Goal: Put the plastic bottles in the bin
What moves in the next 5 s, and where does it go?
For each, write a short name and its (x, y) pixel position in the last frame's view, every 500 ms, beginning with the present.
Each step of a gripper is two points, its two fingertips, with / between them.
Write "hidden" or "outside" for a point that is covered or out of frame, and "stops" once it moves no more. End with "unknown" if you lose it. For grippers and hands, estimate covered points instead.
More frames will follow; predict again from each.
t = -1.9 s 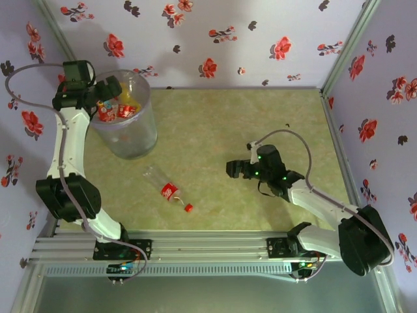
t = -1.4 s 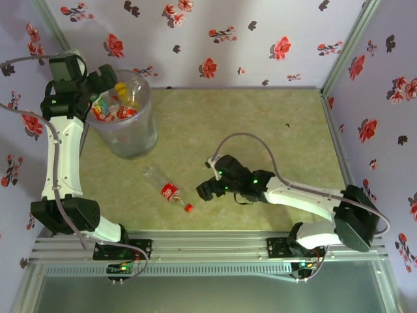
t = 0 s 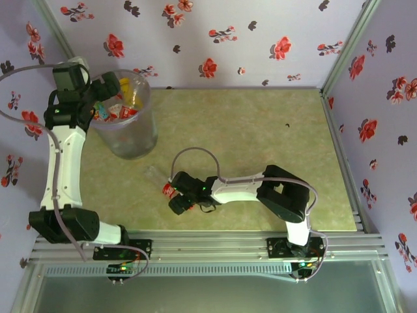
clear cola bottle with red cap: (167, 186) (169, 184) (212, 147) (228, 138) (231, 135) (228, 132) (221, 127) (165, 97) (110, 67) (85, 65) (98, 85)
robot's left gripper: (87, 89)/(111, 79) (99, 91)/(124, 82) (145, 88)/(169, 84) (204, 109)/(220, 102) (221, 118)/(233, 111) (226, 120)/(233, 115) (218, 113)/(224, 108) (180, 54)/(187, 50) (84, 36)/(92, 29) (63, 57)/(72, 51) (80, 72)/(90, 68)
robot's right gripper: (175, 204)/(189, 191) (178, 199)/(188, 190) (216, 167)/(228, 163) (230, 156)/(242, 154) (228, 156)/(240, 154) (226, 155)/(238, 153) (224, 155)/(246, 150) (233, 155)/(255, 150) (231, 156)/(254, 152) (231, 159)/(253, 155) (231, 161)/(253, 156)

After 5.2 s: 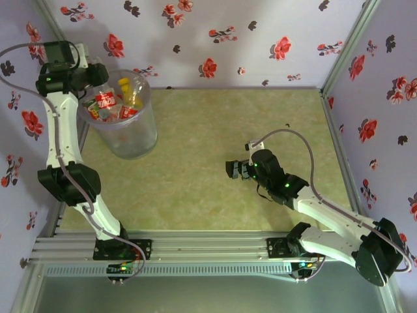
clear cola bottle with red cap: (103, 93) (107, 96) (110, 97) (112, 97) (113, 97) (113, 97) (113, 97) (121, 96) (139, 94) (173, 90) (189, 89)
translucent plastic bin: (121, 114) (121, 114) (121, 114) (121, 114) (121, 114) (121, 114) (121, 114) (129, 111) (147, 106) (180, 102) (195, 100)
bottle with green label: (98, 114) (98, 114) (98, 114) (98, 114) (98, 114) (98, 114) (99, 114) (108, 111) (126, 106) (161, 102) (177, 100)
yellow bottle: (130, 98) (130, 98) (130, 98) (130, 98) (130, 98) (130, 98) (131, 97) (138, 94) (157, 90) (189, 85) (204, 83)
robot's left gripper: (93, 76)/(103, 73) (99, 86)/(116, 82) (91, 81)/(114, 77) (102, 90)/(115, 88) (92, 83)/(117, 78) (49, 105)/(63, 94) (67, 105)/(76, 96) (89, 100)/(98, 92) (111, 93)/(119, 87) (150, 92)/(158, 87) (152, 90)/(170, 82)
robot's right gripper: (230, 161)/(253, 157) (230, 162)/(252, 157) (230, 162)/(252, 157) (229, 162)/(251, 158) (229, 162)/(251, 157) (229, 162)/(251, 158) (229, 162)/(251, 158) (229, 163)/(251, 158) (229, 163)/(251, 158) (230, 161)/(253, 156) (239, 158)/(262, 154)

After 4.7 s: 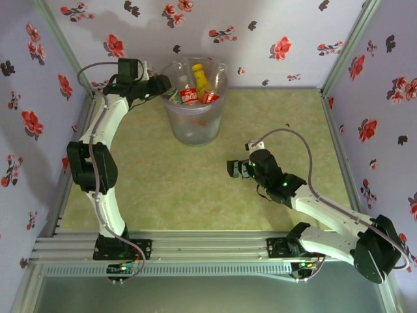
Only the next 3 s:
robot's left gripper: (160, 91)/(170, 85) (121, 86)/(143, 79) (103, 160)/(126, 152) (105, 155)/(127, 148) (111, 148)/(134, 144) (110, 146)/(133, 143) unknown
robot's right gripper: (232, 161)/(255, 157) (257, 145)/(281, 146) (281, 152)/(304, 157) (282, 141)/(304, 146) (287, 144)/(308, 151) (287, 143)/(308, 150) unknown

